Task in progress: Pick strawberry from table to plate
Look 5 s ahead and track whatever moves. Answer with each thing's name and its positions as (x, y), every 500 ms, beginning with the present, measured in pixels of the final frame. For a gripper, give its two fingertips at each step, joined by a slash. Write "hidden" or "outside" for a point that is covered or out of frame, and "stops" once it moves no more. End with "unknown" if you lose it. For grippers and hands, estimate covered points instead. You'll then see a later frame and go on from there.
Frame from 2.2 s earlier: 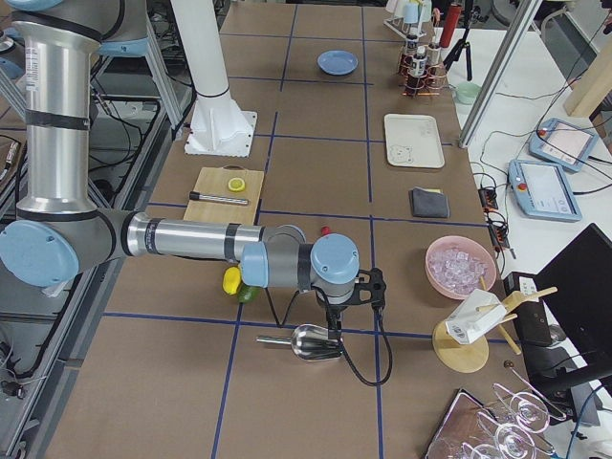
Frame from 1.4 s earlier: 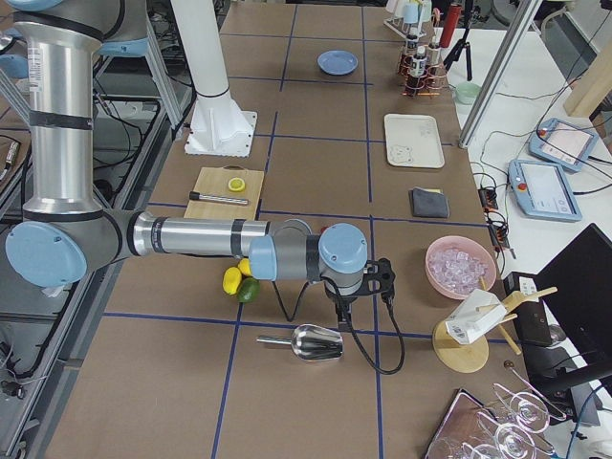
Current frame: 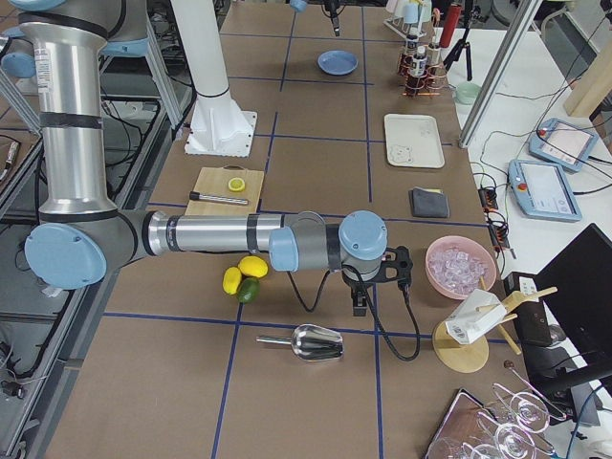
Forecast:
blue plate: (338, 62) (338, 62) (338, 62) (338, 62) (339, 58) (340, 52) (348, 51) (362, 59) (350, 86) (339, 112) (330, 133)
robot's left gripper: (335, 33)/(336, 38) (336, 46)/(337, 51) (336, 49)/(338, 54) (337, 52)/(338, 56) (337, 55)/(337, 56) (332, 52)/(332, 52) (344, 38)/(344, 38) (352, 53)/(352, 53) (343, 86)/(344, 86) (327, 110)/(327, 110) (317, 121)/(319, 122)
robot's right gripper: (357, 272)/(358, 306) (362, 268)/(362, 302) (363, 266)/(363, 300) (363, 263)/(363, 297) (363, 263)/(363, 297) (363, 255)/(363, 289) (359, 236)/(358, 268) (357, 221)/(355, 249) (349, 216)/(346, 241) (343, 214)/(341, 238) (341, 211)/(339, 236)

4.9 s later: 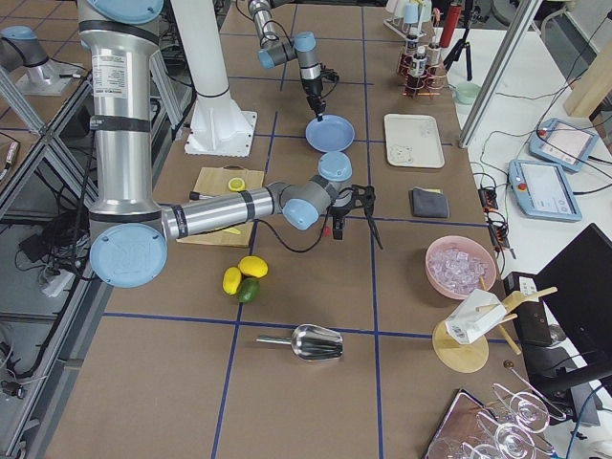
red strawberry: (325, 231) (325, 231) (325, 231) (325, 231) (325, 231) (325, 231) (326, 231) (329, 227) (339, 179) (344, 145) (339, 136)
robot's left gripper: (318, 121)/(319, 121) (322, 103)/(327, 106) (337, 73)/(346, 78) (341, 65)/(350, 70) (341, 64)/(350, 69) (340, 64)/(350, 69) (340, 64)/(349, 69) (342, 62)/(351, 67) (350, 46)/(357, 53) (360, 24)/(361, 35) (364, 6)/(363, 19)
robot's right gripper: (341, 212)/(340, 236) (337, 213)/(336, 237) (328, 215)/(327, 238) (324, 219)/(324, 239) (324, 221)/(324, 239) (325, 223)/(325, 239) (326, 225)/(326, 238) (331, 224)/(331, 232) (347, 180)/(347, 187) (343, 138)/(343, 144) (338, 132)/(338, 137)

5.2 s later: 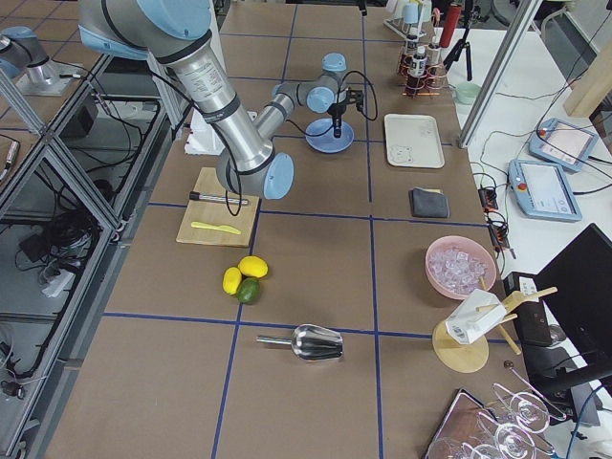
robot's left gripper: (365, 3)/(363, 17) (367, 1)/(365, 14) (367, 1)/(366, 14) (367, 1)/(366, 14) outside/(366, 11) outside outside outside/(345, 1) stops
robot's right gripper: (337, 132)/(337, 138) (333, 133)/(333, 139) (330, 133)/(330, 139) (330, 123)/(330, 138) (343, 119)/(343, 135) (359, 153)/(365, 172) (360, 216)/(370, 242) (348, 251)/(355, 282) (333, 298)/(334, 334) (338, 312)/(338, 348) (343, 304)/(344, 340)

